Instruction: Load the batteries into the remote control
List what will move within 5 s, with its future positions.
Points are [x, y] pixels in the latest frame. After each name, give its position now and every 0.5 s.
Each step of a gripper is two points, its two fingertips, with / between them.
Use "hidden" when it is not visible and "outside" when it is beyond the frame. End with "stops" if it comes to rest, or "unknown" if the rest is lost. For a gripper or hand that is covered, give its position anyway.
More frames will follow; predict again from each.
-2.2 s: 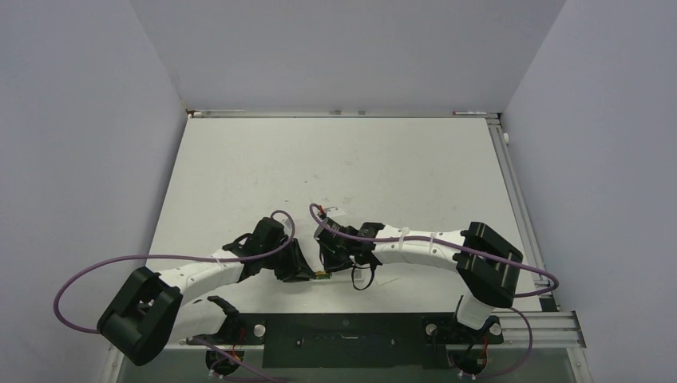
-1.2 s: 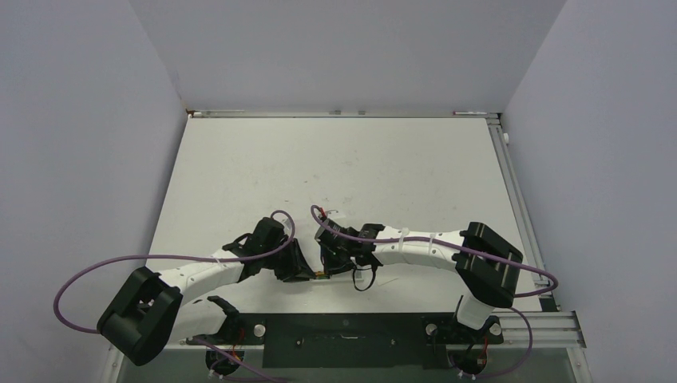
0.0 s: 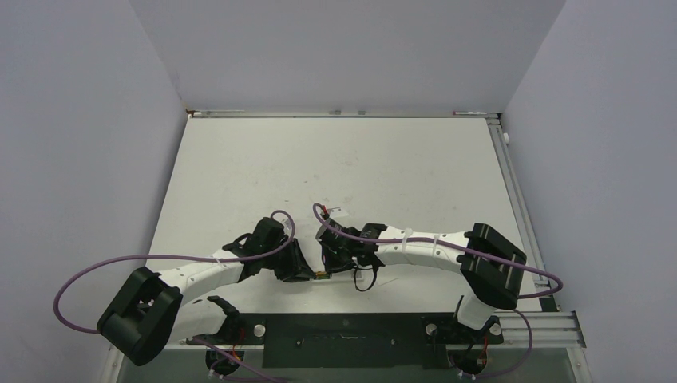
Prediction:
robot's left gripper: [310, 277]/[314, 275] [310, 277]/[314, 274] [310, 277]/[314, 274] [310, 277]/[314, 275] [310, 277]/[314, 275] [310, 277]/[314, 275] [306, 279]/[314, 276] [305, 275]/[315, 271] [309, 257]/[319, 254] [316, 263]/[320, 263] [317, 269]/[318, 268]
robot's right gripper: [326, 269]/[331, 268] [326, 269]/[331, 268] [327, 272]/[331, 271] [326, 274]/[329, 273] [326, 274]/[329, 273] [325, 275]/[328, 273] [326, 273]/[328, 271] [335, 259]/[339, 258] [357, 269]/[360, 268] [360, 288]/[362, 287] [352, 285]/[355, 284]

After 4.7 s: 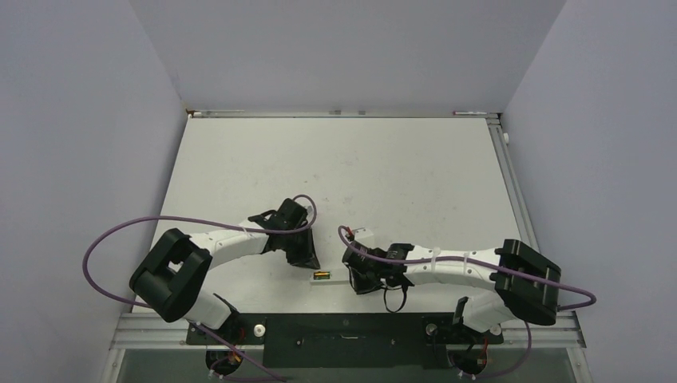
robot's left gripper: [318, 266]/[319, 266] [316, 271]/[318, 271] [323, 284]/[324, 284] [332, 286]/[334, 285] [335, 286]/[337, 285] [334, 281]/[338, 280] [331, 282]/[335, 282] [330, 283]/[335, 283] [329, 284]/[334, 283] [326, 284]/[331, 283] [323, 283]/[329, 282]
robot's right gripper: [355, 289]/[358, 288] [348, 276]/[351, 275] [342, 263]/[345, 262] [351, 252]/[357, 251] [380, 255]/[392, 253] [382, 266]/[393, 265] [387, 269]/[393, 269] [393, 277]/[398, 277] [388, 289]/[393, 288] [379, 283]/[393, 281] [375, 295]/[389, 289]

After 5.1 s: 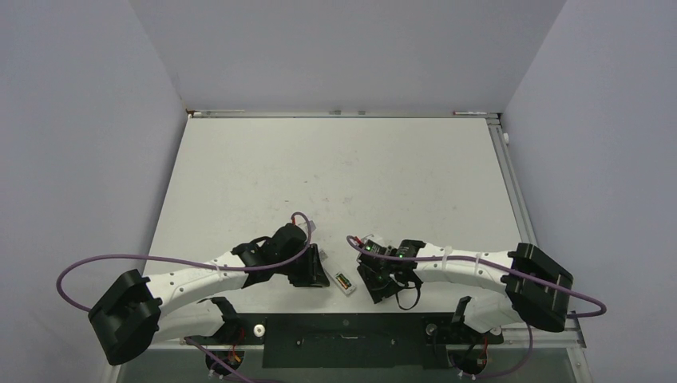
robot's left gripper: [322, 284]/[329, 283] [322, 284]/[328, 283] [322, 284]/[328, 283] [321, 284]/[328, 283] [312, 274]/[319, 272] [303, 271]/[314, 268] stops
robot's right gripper: [375, 299]/[388, 292] [377, 299]/[388, 292] [376, 297]/[382, 294] [377, 297]/[383, 294] [366, 286]/[372, 282] [352, 282]/[358, 279] [345, 284]/[351, 280] [344, 284]/[349, 280] [343, 285]/[348, 281] [343, 285]/[348, 282] [345, 284]/[353, 279]

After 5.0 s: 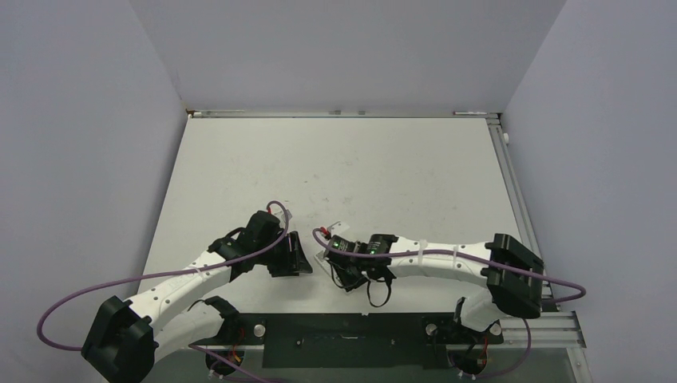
robot's right gripper: [346, 284]/[354, 279] [361, 296]/[374, 292] [365, 292]/[376, 289] [368, 291]/[377, 289] [385, 296]/[394, 294] [378, 306]/[383, 304] [373, 319]/[376, 317] [369, 313]/[373, 312] [369, 296]/[372, 295] [366, 282]/[370, 281] [365, 277]/[368, 276]

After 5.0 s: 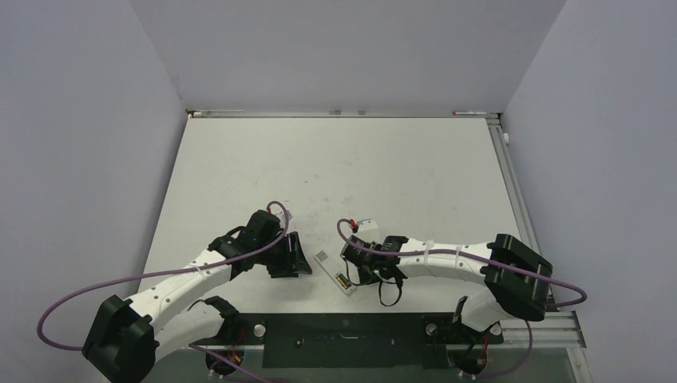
white battery cover: hidden hidden hidden hidden hidden hidden hidden hidden [431, 293] [449, 295] hidden
robot's right gripper: [365, 277]/[368, 276] [372, 284]/[375, 283] [372, 297]/[375, 296] [355, 295]/[370, 283] [355, 304]/[369, 289] [358, 302]/[369, 291] [370, 298]/[375, 294] [375, 291]/[380, 288] [358, 279]/[360, 278] [360, 274]/[370, 270] [403, 273]/[425, 275]

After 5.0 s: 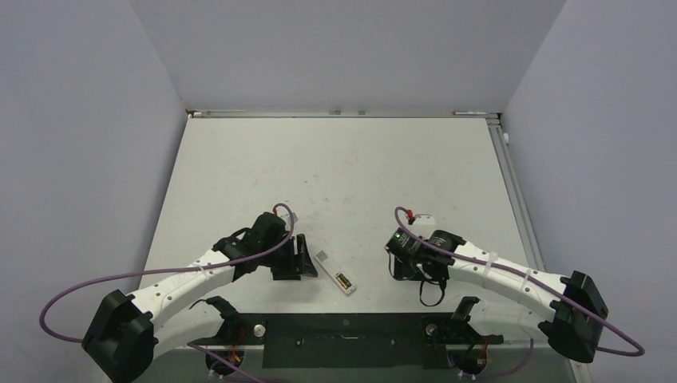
robot's left gripper: [301, 276]/[316, 273] [304, 276]/[322, 274] [310, 279]/[328, 276] [312, 284]/[330, 283] [341, 272]/[361, 276] [389, 277]/[413, 290] [421, 280]/[446, 299] [427, 281]/[452, 301] [430, 276]/[456, 297] [430, 276]/[456, 297] [421, 274]/[447, 293]
robot's right gripper: [402, 273]/[424, 274] [420, 273]/[449, 288] [416, 276]/[441, 299] [414, 282]/[438, 306] [407, 232]/[437, 251] [464, 186]/[499, 206] [464, 186]/[498, 203] [463, 190]/[497, 207] [461, 193]/[495, 211] [459, 193]/[492, 210] [456, 193]/[489, 210]

